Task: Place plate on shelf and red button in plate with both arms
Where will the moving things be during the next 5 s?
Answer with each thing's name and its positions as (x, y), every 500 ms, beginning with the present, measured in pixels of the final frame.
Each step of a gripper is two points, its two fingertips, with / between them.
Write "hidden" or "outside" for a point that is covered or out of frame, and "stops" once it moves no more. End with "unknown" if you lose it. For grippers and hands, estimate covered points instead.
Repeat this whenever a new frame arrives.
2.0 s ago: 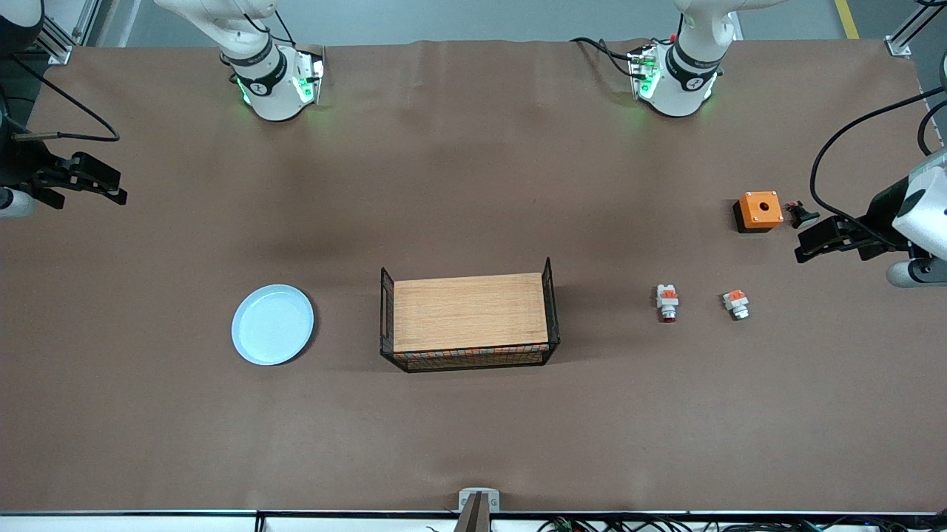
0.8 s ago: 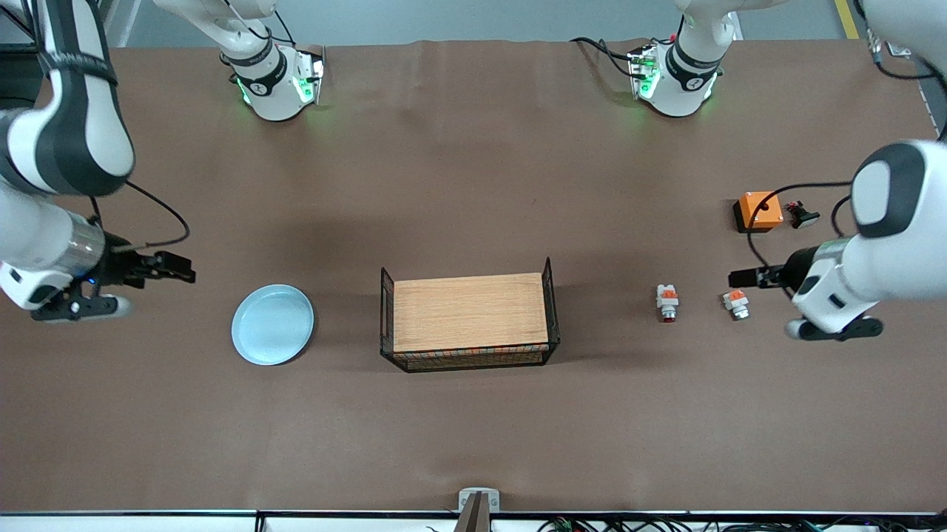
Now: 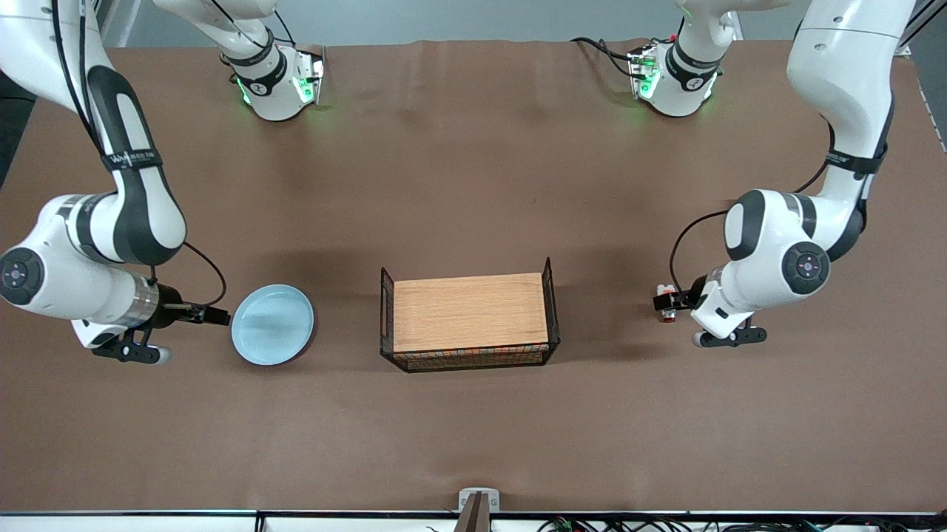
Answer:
light blue plate: (274, 325) (274, 325) (274, 325) (274, 325) (274, 325) (275, 325) (277, 325) (278, 334) (273, 325) (268, 314) (259, 292)
red push button with white body: (667, 301) (667, 301) (667, 301) (667, 301) (673, 305) (688, 316) stops
robot's left gripper: (659, 307)/(698, 303) (653, 303)/(690, 300) (652, 297)/(689, 295) (653, 298)/(677, 297) (659, 303)/(675, 302) (676, 310)/(694, 308) stops
robot's right gripper: (186, 315)/(225, 320) (202, 330)/(239, 337) (216, 335)/(252, 341) (225, 338)/(259, 342) (227, 340)/(258, 340) (232, 341)/(252, 340) (234, 341)/(246, 340) (238, 341)/(239, 341) (232, 331)/(232, 331) (222, 319)/(223, 318) (210, 289)/(211, 289)

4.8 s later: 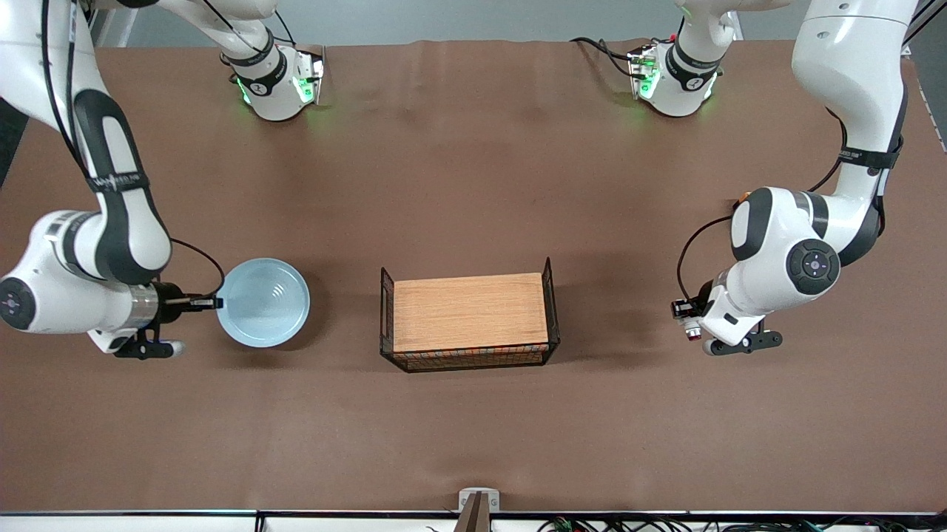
light blue plate: (263, 303) (252, 273) (258, 249) (285, 228) (344, 218) (374, 223) (382, 235) (389, 247) (380, 247) (383, 230) (399, 225)
robot's right gripper: (219, 302)/(220, 302) (205, 269)/(206, 269) (206, 242)/(207, 242) (237, 211)/(237, 212) (298, 197)/(298, 197) (342, 187)/(342, 188) (347, 189)/(348, 190) (359, 203)/(360, 204) (362, 202)/(362, 203) (362, 171)/(362, 172) (394, 164)/(394, 165)

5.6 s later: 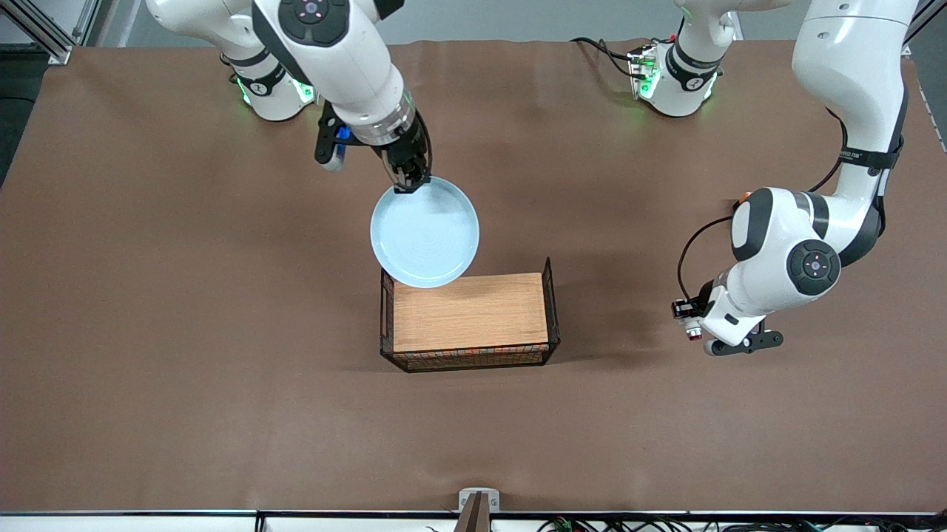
light blue plate: (425, 232) (444, 240) (449, 265) (452, 281) (452, 292) (452, 297) stops
red push button with white body: (691, 321) (691, 321) (691, 321) (691, 321) (691, 321) (694, 317) (698, 312) (683, 298) (644, 272) (594, 255) (513, 285)
robot's left gripper: (677, 314)/(695, 311) (677, 314)/(695, 311) (677, 314)/(695, 311) (677, 314)/(695, 311) (677, 314)/(695, 311) (677, 314)/(695, 311) (680, 315)/(698, 312) (686, 290)/(706, 287) (654, 267)/(674, 262) (578, 248)/(597, 239) (496, 293)/(504, 276)
robot's right gripper: (425, 178)/(425, 179) (446, 188)/(446, 189) (454, 216)/(454, 217) (456, 233)/(456, 233) (456, 244)/(456, 244) (455, 250)/(455, 250) (460, 254)/(460, 255) (461, 246)/(458, 264) (454, 226)/(451, 253) (388, 186)/(396, 215) (246, 195)/(287, 220)

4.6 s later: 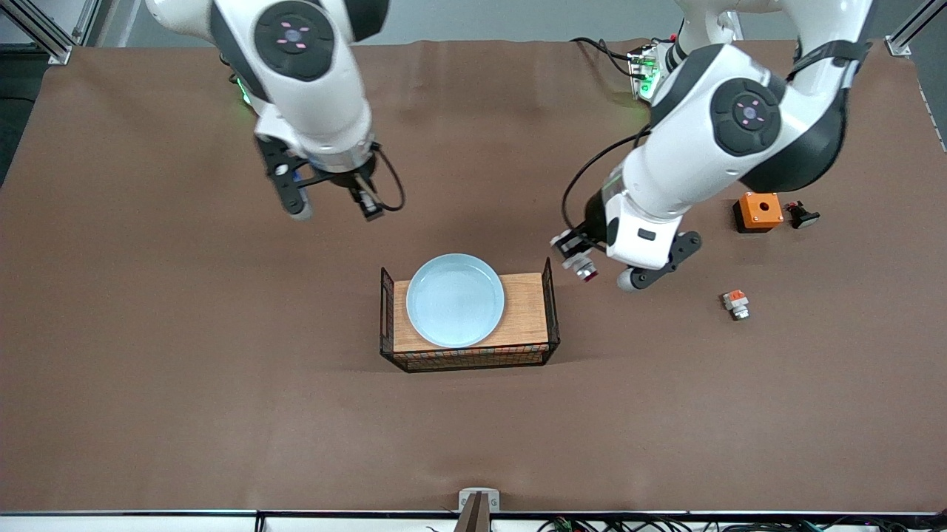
red push button with white body: (576, 257) (504, 292) (473, 310) (462, 311) stops
robot's left gripper: (561, 254)/(579, 243) (487, 302)/(493, 283) (457, 324)/(458, 305) (449, 320)/(450, 302) (451, 321)/(452, 303) (450, 330)/(452, 290) (473, 302)/(479, 256) (580, 264)/(592, 214) (724, 230)/(753, 185) (847, 210)/(887, 178) (911, 199)/outside
robot's right gripper: (362, 183)/(375, 212) (214, 197)/(265, 221) (67, 194)/(139, 195) (54, 190)/(120, 189) (85, 178)/(145, 178) (89, 163)/(145, 167) (69, 133)/(129, 137) (61, 134)/(122, 138) (51, 132)/(115, 135) (54, 120)/(117, 120) (56, 123)/(119, 124)

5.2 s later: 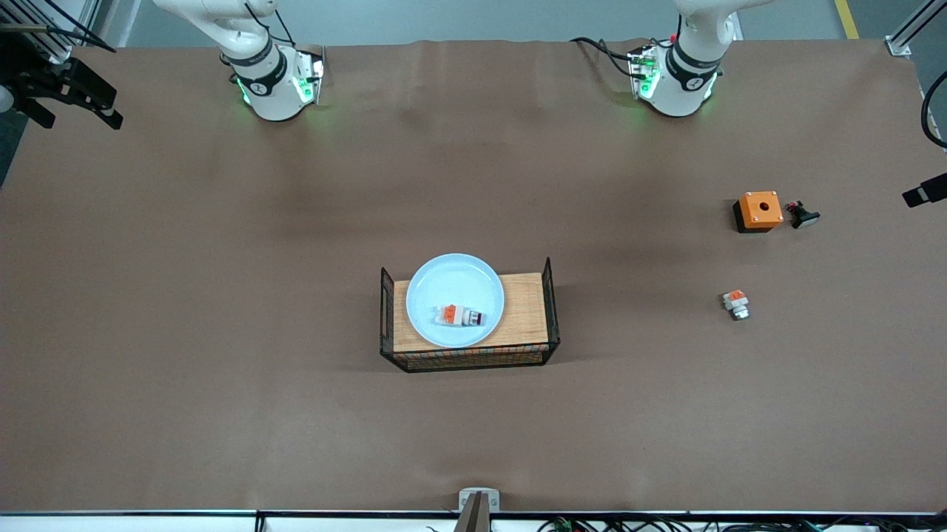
robot's left gripper: (907, 201)/outside (877, 220)/(934, 205) (816, 217)/(877, 211) (775, 209)/(841, 208) (772, 208)/(841, 207) (796, 212)/(865, 209) (796, 215)/(866, 210) (793, 214)/(862, 208) (800, 215)/(867, 208) (806, 194)/(872, 189) (812, 176)/(880, 172)

